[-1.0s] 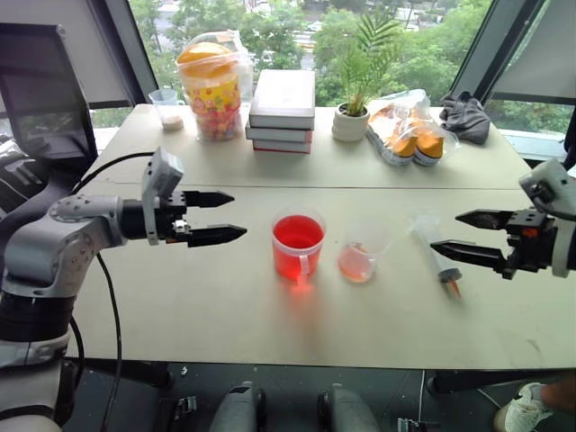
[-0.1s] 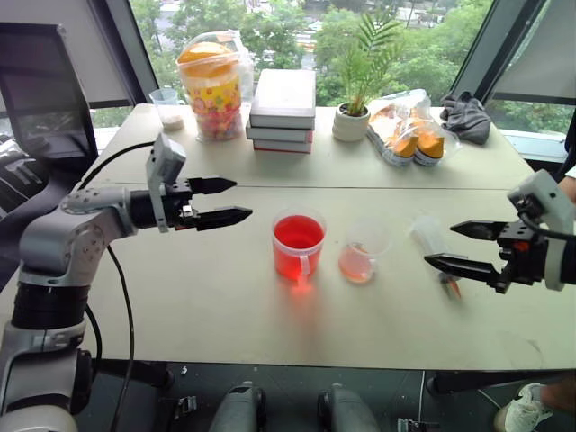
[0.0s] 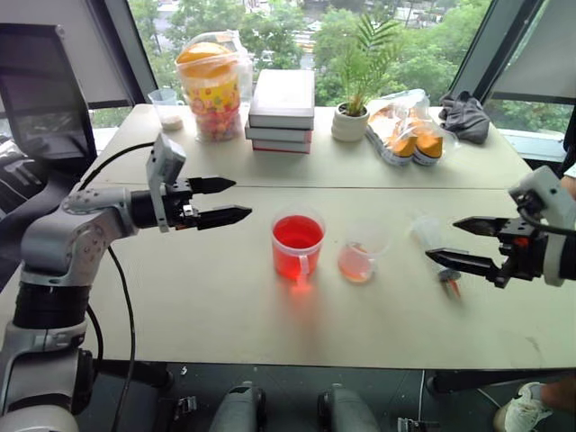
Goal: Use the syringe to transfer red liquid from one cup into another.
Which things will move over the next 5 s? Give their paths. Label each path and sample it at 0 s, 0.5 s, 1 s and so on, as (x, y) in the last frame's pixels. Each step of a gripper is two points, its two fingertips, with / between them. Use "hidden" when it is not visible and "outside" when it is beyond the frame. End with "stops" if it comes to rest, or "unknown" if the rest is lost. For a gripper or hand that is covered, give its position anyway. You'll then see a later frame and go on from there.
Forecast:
large clear plastic syringe: (436, 250) (436, 250) (445, 246) (392, 185) (339, 124) (307, 154) (294, 185) (293, 190) (292, 193) (293, 190) (295, 184)
left gripper: (253, 211)/(237, 183) (263, 203)/(246, 175) (265, 214)/(248, 184) (268, 206)/(251, 177) (271, 197)/(254, 170) (279, 191)/(264, 163) (284, 187)/(271, 157) (294, 171)/(279, 142) (307, 154)/(295, 137) (303, 142)/(300, 138) (306, 130)/(301, 126)
right gripper: (425, 252)/(452, 224) (408, 228)/(415, 224) (409, 244)/(415, 238) (362, 181)/(379, 173) (315, 119)/(342, 109) (286, 153)/(313, 141) (276, 185)/(301, 171) (275, 188)/(301, 176) (273, 194)/(298, 182) (275, 191)/(301, 178) (278, 187)/(303, 175)

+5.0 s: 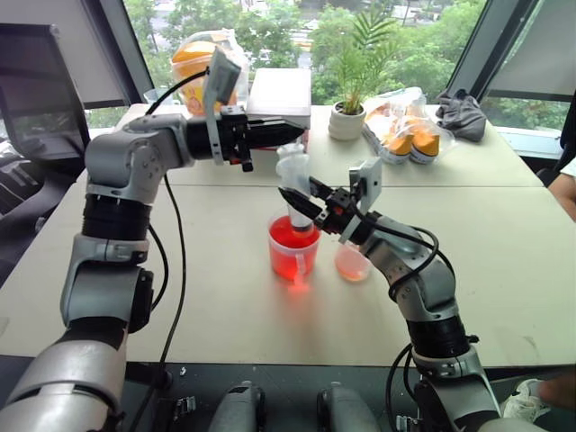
large clear plastic syringe: (295, 184) (295, 182) (291, 180) (333, 126) (370, 165) (377, 178) (375, 179) (373, 182) (376, 183) (378, 184) (404, 154)
left gripper: (306, 130)/(301, 126) (305, 127)/(301, 123) (292, 130)/(275, 110) (286, 139)/(272, 117) (336, 133)/(321, 109) (369, 127)/(355, 109) (381, 122)/(373, 113) (388, 125)/(383, 120) (391, 137)/(383, 128) (394, 149)/(384, 136) (346, 152)/(329, 131)
right gripper: (278, 187)/(303, 175) (278, 190)/(303, 178) (273, 188)/(298, 174) (311, 130)/(343, 120) (349, 165)/(379, 157) (356, 177)/(386, 169) (353, 179)/(384, 170) (351, 181)/(382, 172) (353, 178)/(385, 170) (356, 176)/(387, 168) (380, 149)/(414, 140)

